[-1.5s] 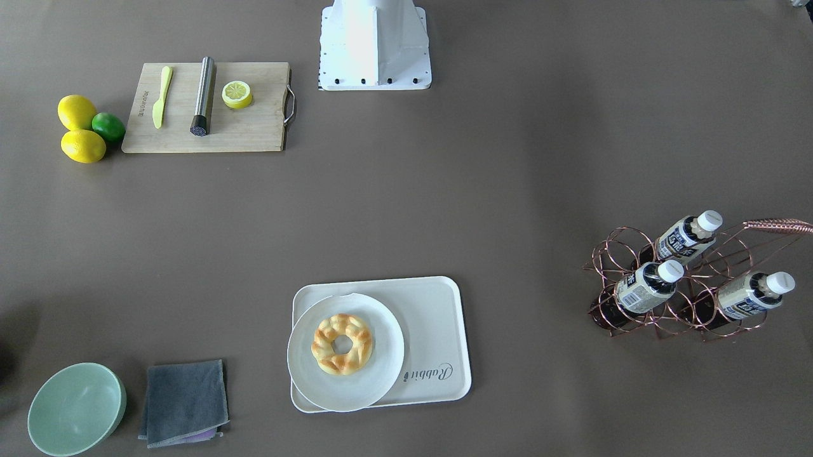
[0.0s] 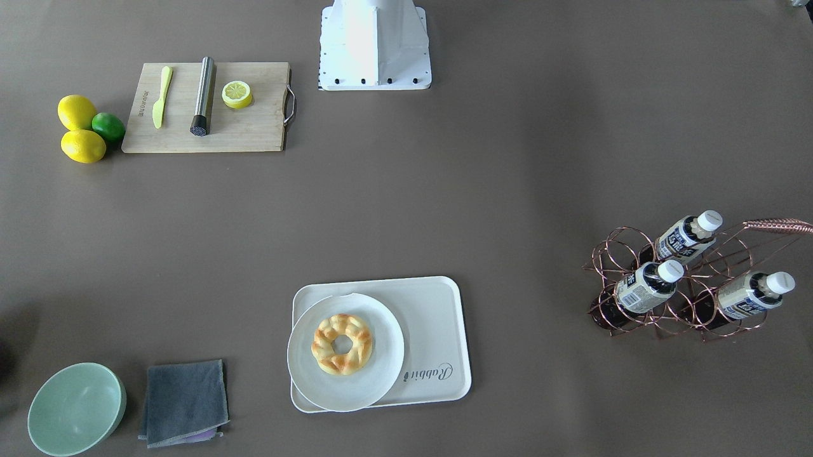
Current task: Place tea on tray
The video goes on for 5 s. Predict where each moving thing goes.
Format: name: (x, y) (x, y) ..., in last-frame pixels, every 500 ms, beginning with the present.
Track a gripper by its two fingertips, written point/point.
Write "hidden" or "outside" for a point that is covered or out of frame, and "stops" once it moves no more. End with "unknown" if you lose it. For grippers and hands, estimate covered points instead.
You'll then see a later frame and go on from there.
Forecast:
robot's left gripper: outside outside outside outside/(810, 126) (782, 155)/(735, 147) (759, 186)/(710, 178) (753, 202)/(702, 193) (728, 214)/(679, 206) (719, 224)/(675, 217) (714, 225)/(674, 218) (714, 225)/(694, 222)

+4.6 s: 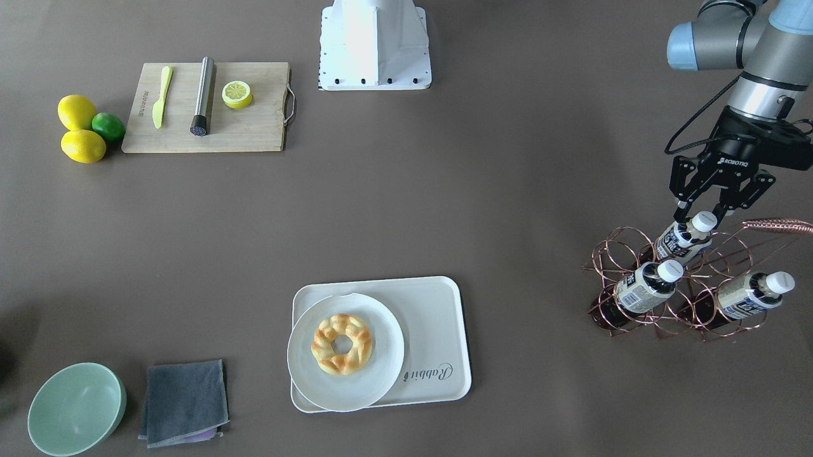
tea bottle with white cap: (669, 246) (678, 246) (695, 238) (686, 221) (659, 202) (632, 182) (542, 169) (477, 164) (439, 164) (401, 163) (388, 163)
robot's left gripper: (711, 225)/(678, 219) (718, 225)/(698, 221) (737, 216)/(717, 212) (787, 178)/(767, 172) (781, 132)/(761, 123) (713, 136)/(693, 128) (583, 140)/(562, 133) (471, 122)/(451, 117) (421, 132)/(401, 128) (407, 136)/(389, 133) (395, 138)/(377, 135)

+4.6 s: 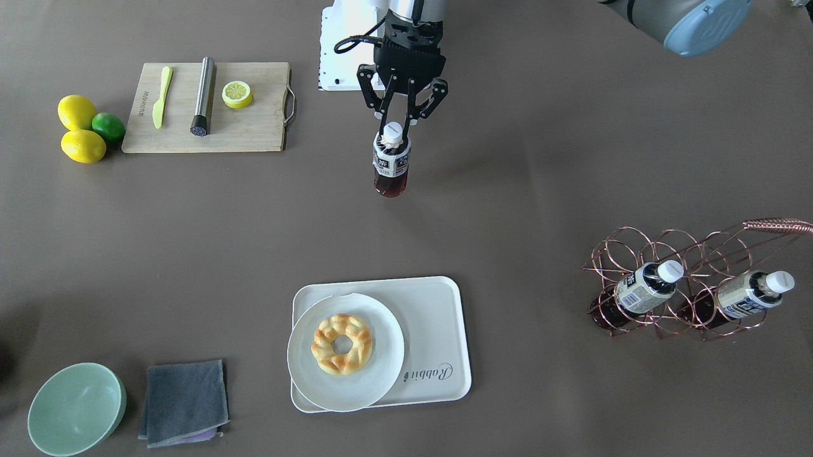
robot's left gripper: (404, 136)/(385, 132) (393, 139)/(375, 135) (389, 139)/(371, 136) (388, 142)/(369, 138) (401, 134)/(353, 124) (458, 125)/(403, 115) (590, 134)/(534, 124) (643, 140)/(590, 134) (681, 147)/(630, 141) (701, 146)/(651, 138) (702, 144)/(650, 135)
robot's right gripper: outside outside outside outside outside outside (148, 140)/(92, 150) (310, 120)/(254, 128) (377, 114)/(323, 120) (398, 123)/(351, 128) (396, 130)/(356, 135)

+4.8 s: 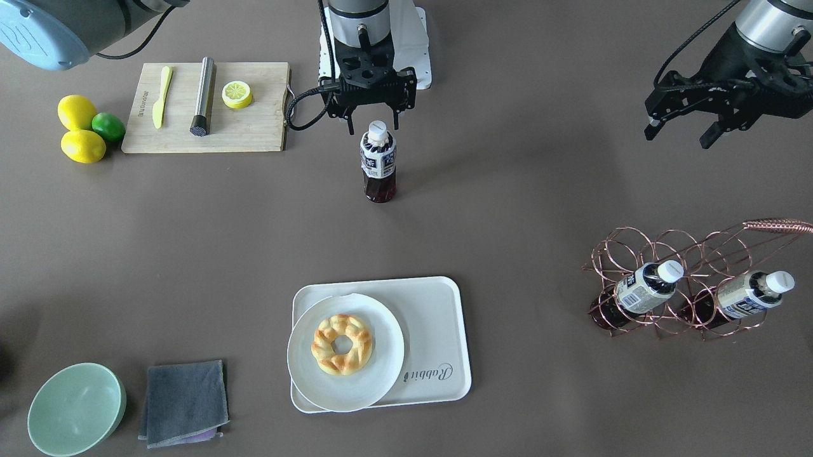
tea bottle with white cap: (379, 165) (379, 165) (379, 165) (406, 210) (436, 261) (440, 287) (436, 305) (432, 323) stops
robot's left gripper: (701, 144)/(650, 136) (703, 145)/(652, 137) (702, 148)/(652, 139) (705, 138)/(657, 129) (742, 105)/(697, 100) (770, 94)/(727, 89) (772, 93)/(729, 88) (772, 93)/(729, 89) (781, 95)/(737, 91) outside/(781, 93) outside/(790, 97)
robot's right gripper: (397, 128)/(354, 133) (394, 134)/(358, 138) (386, 137)/(368, 139) (405, 147)/(385, 150) (455, 222)/(432, 224) (462, 292)/(440, 294) (458, 307)/(436, 308) (469, 308)/(421, 310) (428, 307)/(356, 311) (180, 294)/(108, 301) outside

